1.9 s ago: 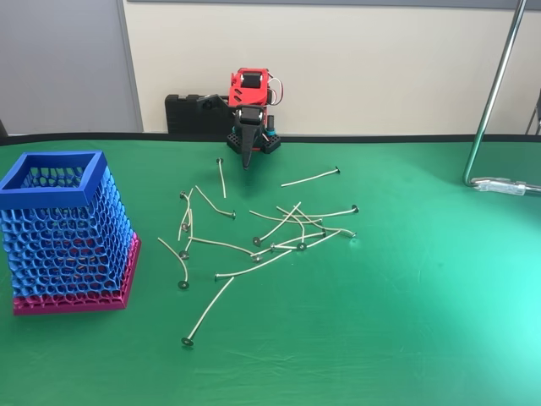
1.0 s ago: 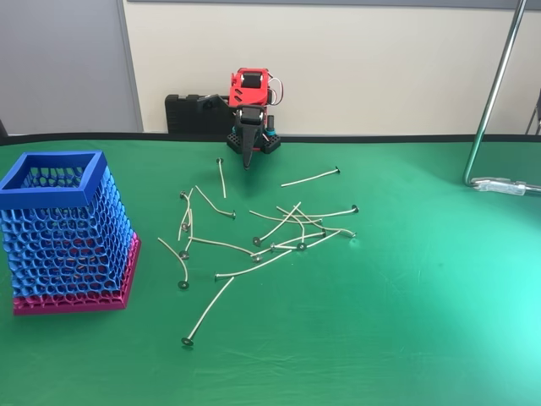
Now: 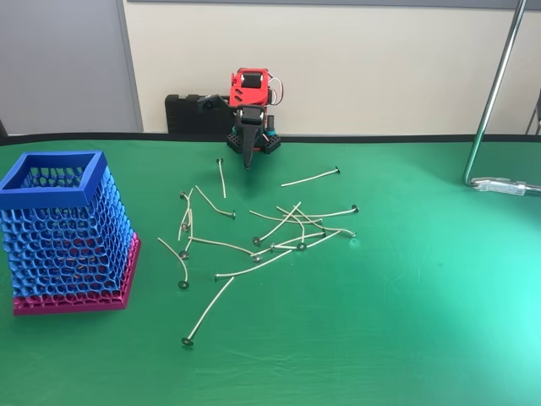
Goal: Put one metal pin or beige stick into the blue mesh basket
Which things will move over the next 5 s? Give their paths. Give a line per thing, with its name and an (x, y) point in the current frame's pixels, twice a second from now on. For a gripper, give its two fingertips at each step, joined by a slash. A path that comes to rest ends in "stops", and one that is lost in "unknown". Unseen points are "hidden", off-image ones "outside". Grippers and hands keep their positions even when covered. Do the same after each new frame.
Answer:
gripper: (247, 171)/(247, 171) (247, 171)/(247, 171) (245, 169)/(245, 169) (244, 158)/(244, 158) (243, 151)/(243, 151) (241, 160)/(241, 160) (240, 176)/(240, 176) (237, 195)/(237, 195) (247, 213)/(247, 213) (251, 229)/(251, 229) (251, 239)/(252, 239)

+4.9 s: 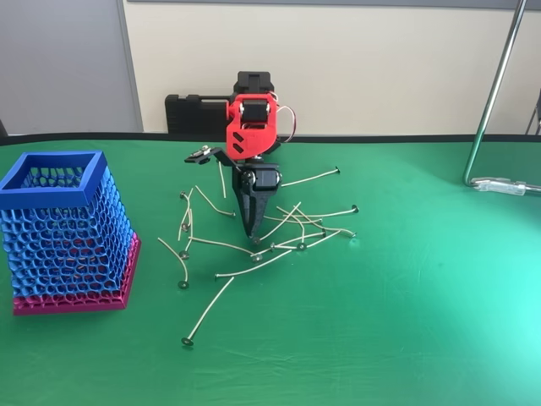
beige stick with metal base: (226, 245) (226, 245) (226, 245) (226, 245) (225, 245) (222, 243) (222, 239) (222, 222) (209, 157) (149, 89) (102, 70)
gripper: (251, 238)/(251, 238) (251, 244)/(258, 247) (259, 249)/(265, 253) (259, 254)/(264, 257) (256, 256)/(260, 259) (255, 256)/(258, 258) (253, 256)/(254, 256) (254, 238)/(254, 238) (242, 162)/(242, 162) (160, 81)/(160, 80) (102, 63)/(102, 63)

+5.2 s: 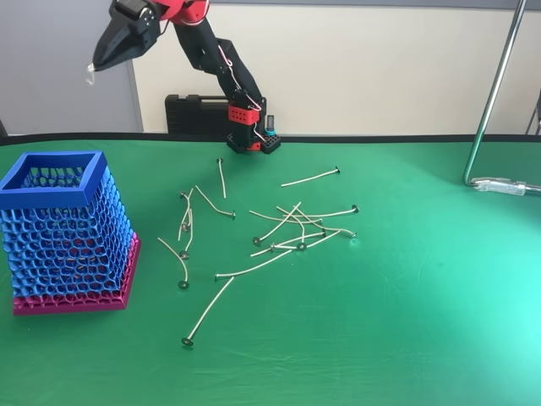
beige stick with metal base: (90, 74) (64, 93) (46, 111) (44, 142) hidden hidden hidden hidden hidden hidden hidden
gripper: (92, 68)/(92, 68) (69, 92)/(69, 92) (45, 107)/(45, 107) (53, 146)/(53, 146) (48, 145)/(48, 124) (72, 121)/(72, 121) (152, 82)/(152, 82) (225, 100)/(225, 100) (239, 122)/(239, 122) (243, 138)/(243, 138) (244, 158)/(244, 158)

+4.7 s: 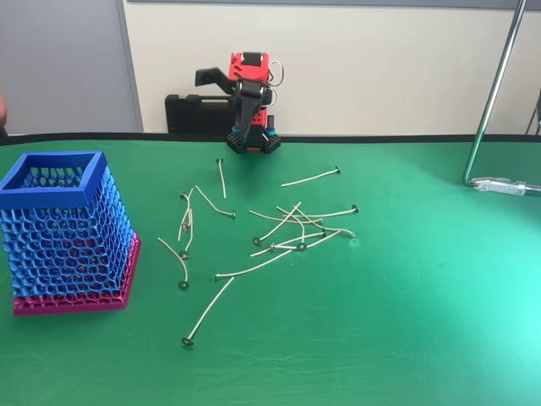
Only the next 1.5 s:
gripper: (244, 145)/(244, 145) (241, 168)/(241, 168) stops

